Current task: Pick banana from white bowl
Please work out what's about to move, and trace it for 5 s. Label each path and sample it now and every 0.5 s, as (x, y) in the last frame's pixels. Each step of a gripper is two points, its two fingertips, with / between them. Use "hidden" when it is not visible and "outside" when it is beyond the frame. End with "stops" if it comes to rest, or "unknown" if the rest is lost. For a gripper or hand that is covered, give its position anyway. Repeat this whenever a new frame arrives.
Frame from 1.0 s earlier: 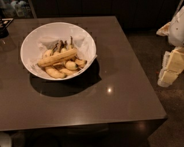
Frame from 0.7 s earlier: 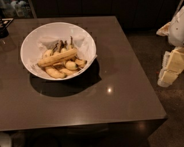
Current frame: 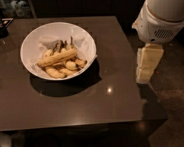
robot gripper: (142, 82)/(133, 28) (126, 82)/(118, 27) (119, 78)/(112, 25) (93, 69)/(86, 19) (76, 66)/(70, 22) (66, 66)/(60, 27) (61, 67)/(56, 33) (61, 67)/(57, 36) (63, 70)/(59, 42) (65, 71)/(61, 46) (65, 69)/(62, 51)

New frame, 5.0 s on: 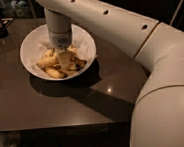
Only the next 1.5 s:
yellow banana: (58, 58) (58, 57) (57, 54) (59, 56)
robot gripper: (65, 69)/(62, 51) (63, 64)/(61, 55) (63, 62)/(61, 52) (65, 66)/(64, 54)

